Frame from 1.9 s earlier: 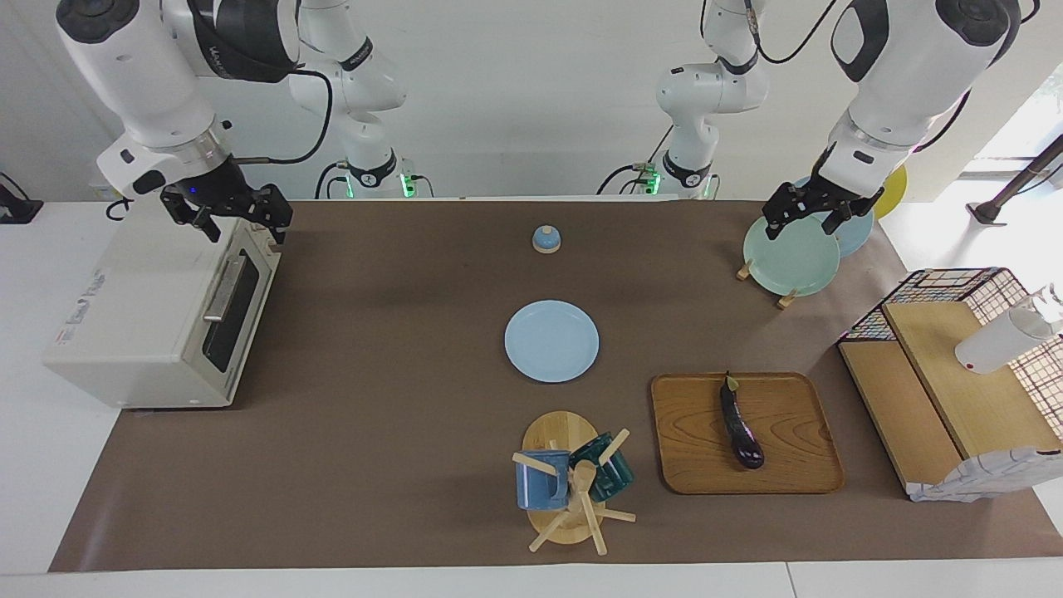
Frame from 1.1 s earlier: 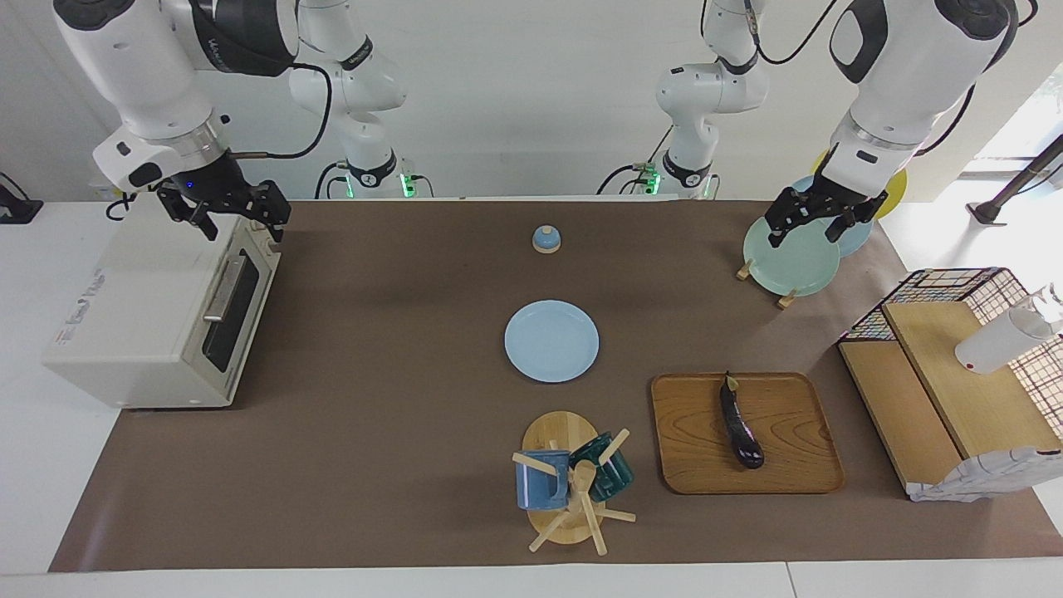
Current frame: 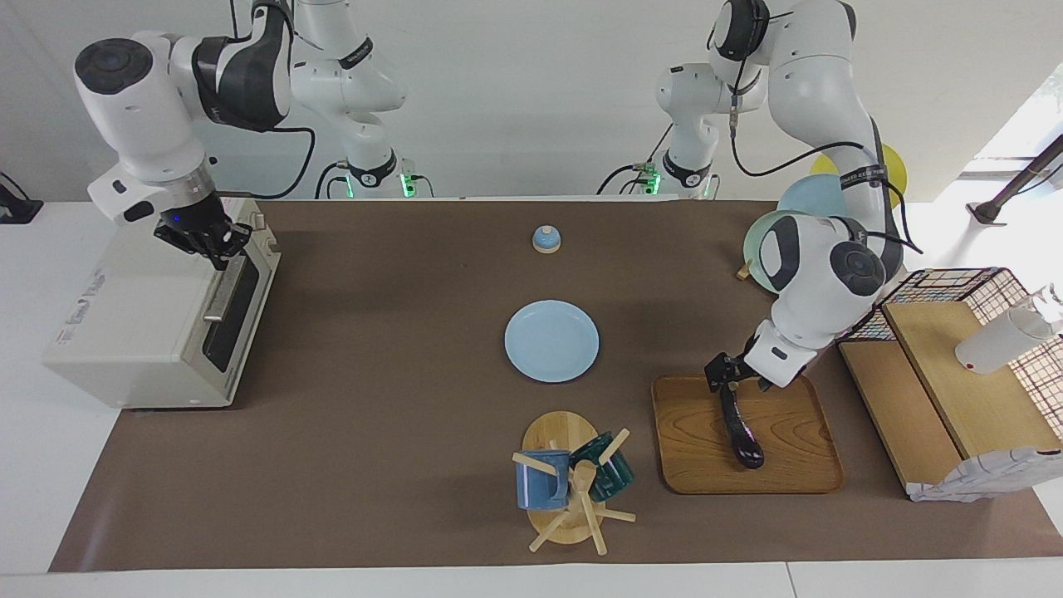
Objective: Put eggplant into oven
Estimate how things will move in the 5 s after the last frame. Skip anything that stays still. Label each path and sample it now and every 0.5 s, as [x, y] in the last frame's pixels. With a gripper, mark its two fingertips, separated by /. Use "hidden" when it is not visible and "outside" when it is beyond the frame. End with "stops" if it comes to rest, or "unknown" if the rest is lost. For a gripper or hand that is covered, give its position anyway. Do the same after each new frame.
dark purple eggplant: [739, 425] [739, 425] [739, 425] [739, 427] [724, 396] [634, 335] [560, 328] [551, 338] stops
oven door with glass window: [237, 311] [237, 311] [238, 311] [245, 314] [266, 325] [279, 332] [287, 336] stops
robot's left gripper: [716, 390]/[762, 388] [706, 406]/[753, 406] [702, 406]/[747, 406] [718, 410]/[732, 410] [718, 375]/[733, 374] [595, 312]/[610, 311] [541, 316]/[555, 316] [536, 328]/[549, 329] [544, 333]/[582, 332] [651, 324]/[699, 321] [741, 284]/[792, 283]
robot's right gripper: [221, 265]/[221, 265] [224, 285]/[225, 285] [229, 289]/[229, 289] [268, 299]/[269, 299] [312, 320]/[312, 320] [328, 336]/[328, 336] [338, 347]/[339, 347] [393, 346]/[396, 346] [411, 337]/[433, 338] [470, 324]/[504, 321] [585, 327]/[616, 325]

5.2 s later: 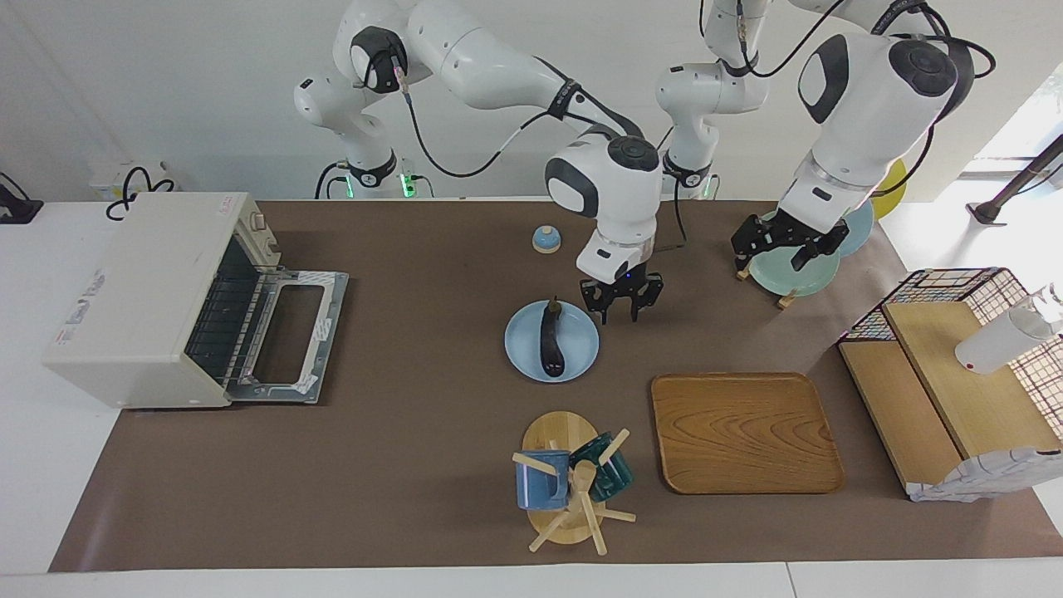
dark purple eggplant: [550, 339] [550, 339] [551, 339] [521, 335] [463, 330] [321, 329] [225, 326] [213, 325] [209, 321] [219, 313] [225, 311]
light blue plate: [551, 341] [551, 341] [553, 341] [522, 336] [466, 330] [329, 325] [251, 319] [234, 318] [223, 316] stops
robot's left gripper: [742, 267]/[795, 266] [740, 256]/[793, 255] [746, 244]/[800, 243] stops
robot's right gripper: [604, 323]/[632, 321] [594, 339]/[619, 337] [588, 346]/[609, 344] [584, 337]/[586, 337] [516, 331]/[518, 331] [371, 323]/[373, 323] [299, 313]/[301, 313] [273, 316]/[274, 316] [270, 313]/[272, 313] [262, 311]/[276, 311] [326, 321]/[326, 321]

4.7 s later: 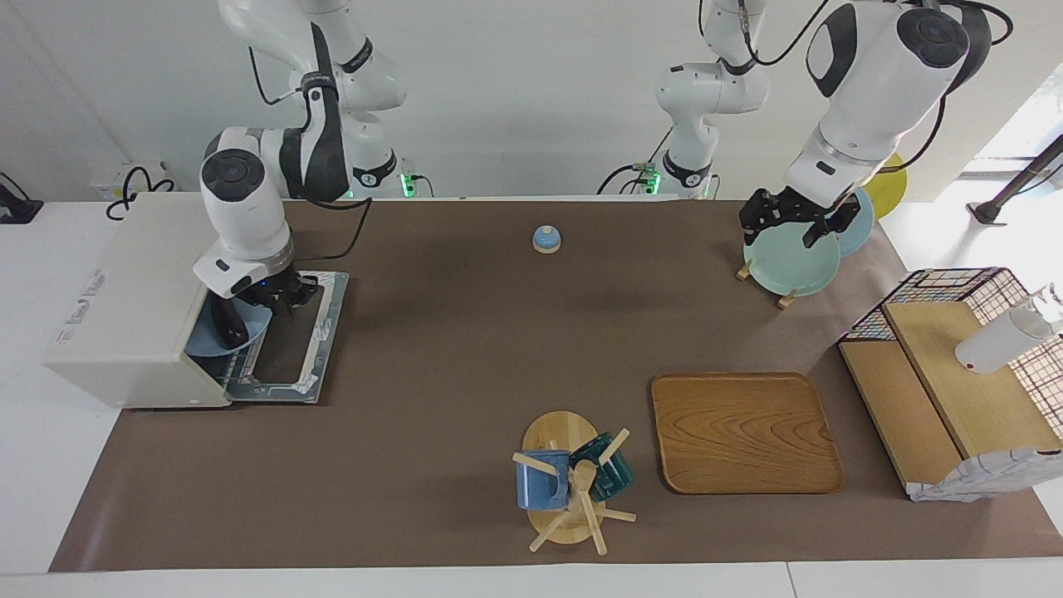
light blue plate: [226, 314] [226, 314] [226, 314] [226, 314] [219, 312] [205, 310] [194, 309] stops
oven door with glass window: [289, 336] [289, 336] [289, 336] [289, 336] [283, 331] [259, 320] [239, 312] stops
robot's right gripper: [274, 312]/[288, 311] [347, 337]/[347, 337] [353, 346]/[353, 346] [340, 338]/[341, 338] [332, 332]/[333, 332] [267, 296]/[267, 296] [224, 285]/[225, 285] [232, 255]/[239, 255] [231, 239]/[269, 236] [228, 239]/[287, 234] [227, 239]/[288, 234]

